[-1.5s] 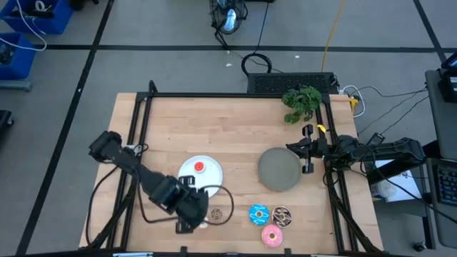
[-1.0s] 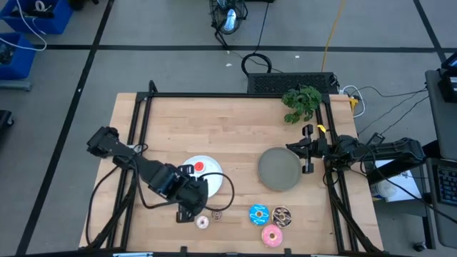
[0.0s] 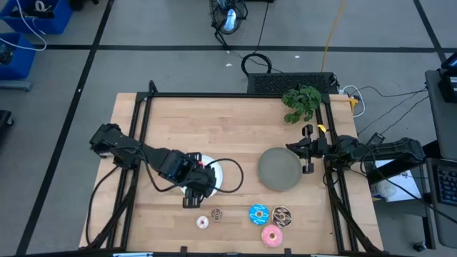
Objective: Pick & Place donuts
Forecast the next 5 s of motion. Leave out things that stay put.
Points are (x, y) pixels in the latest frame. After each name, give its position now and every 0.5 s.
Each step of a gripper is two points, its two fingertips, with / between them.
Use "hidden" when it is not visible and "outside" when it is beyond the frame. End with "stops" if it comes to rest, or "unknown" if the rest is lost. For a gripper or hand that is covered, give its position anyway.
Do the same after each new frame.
robot's left gripper: (202, 178)/(202, 189) (203, 172)/(202, 184) (202, 175)/(201, 185) (194, 175)/(195, 185) (189, 175)/(190, 184) (194, 175)/(195, 184) (191, 174)/(192, 184) (191, 175)/(191, 184) (191, 174)/(191, 186) (192, 173)/(192, 188) (193, 170)/(193, 185)

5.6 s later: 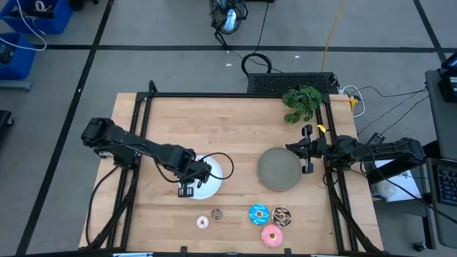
robot's left gripper: (191, 177)/(191, 177) (194, 183)/(194, 184) (192, 191)/(192, 192) (196, 202)/(196, 203) (204, 209)/(204, 209) (203, 216)/(203, 216) (204, 225)/(204, 226) (206, 224)/(206, 225) (207, 218)/(204, 231) stops

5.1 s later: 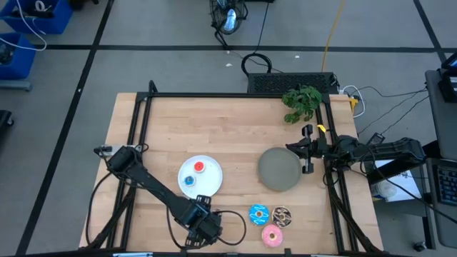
robot's left gripper: (206, 215)/(202, 233) (206, 214)/(202, 232) (207, 214)/(202, 232) (206, 218)/(202, 230) (206, 219)/(203, 231) (207, 219)/(203, 231) (207, 216)/(203, 228) (211, 212)/(207, 224) (207, 195)/(204, 209) (202, 181)/(201, 195) (202, 180)/(201, 194)

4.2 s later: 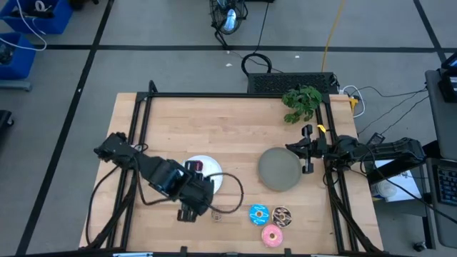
robot's left gripper: (203, 187)/(202, 201) (202, 180)/(201, 194) (203, 177)/(202, 191) (209, 169)/(208, 181) (213, 173)/(211, 184) (214, 168)/(213, 178) (214, 167)/(213, 178) (212, 168)/(212, 178) (213, 169)/(213, 179) (213, 169)/(213, 179) (213, 166)/(213, 181)

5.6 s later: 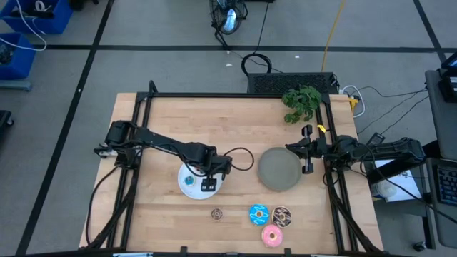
robot's left gripper: (215, 166)/(214, 180) (212, 171)/(212, 172) (208, 171)/(208, 171) (215, 177)/(215, 178) (213, 186)/(213, 186) (213, 201)/(213, 202) (216, 215)/(215, 215) (216, 214)/(216, 214) (223, 211)/(221, 222) (227, 207)/(223, 227) (228, 209)/(222, 228)

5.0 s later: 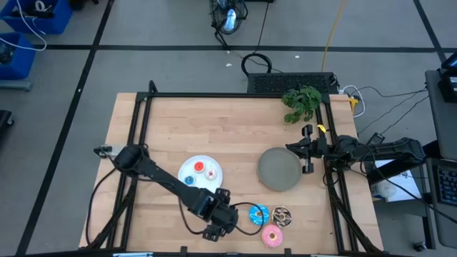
robot's left gripper: (228, 209)/(222, 229) (224, 207)/(217, 226) (223, 207)/(216, 224) (220, 205)/(214, 223) (220, 204)/(214, 222) (220, 206)/(215, 220) (219, 209)/(216, 217) (222, 208)/(220, 216) (222, 208)/(219, 216) (217, 204)/(214, 211) (217, 185)/(215, 193)

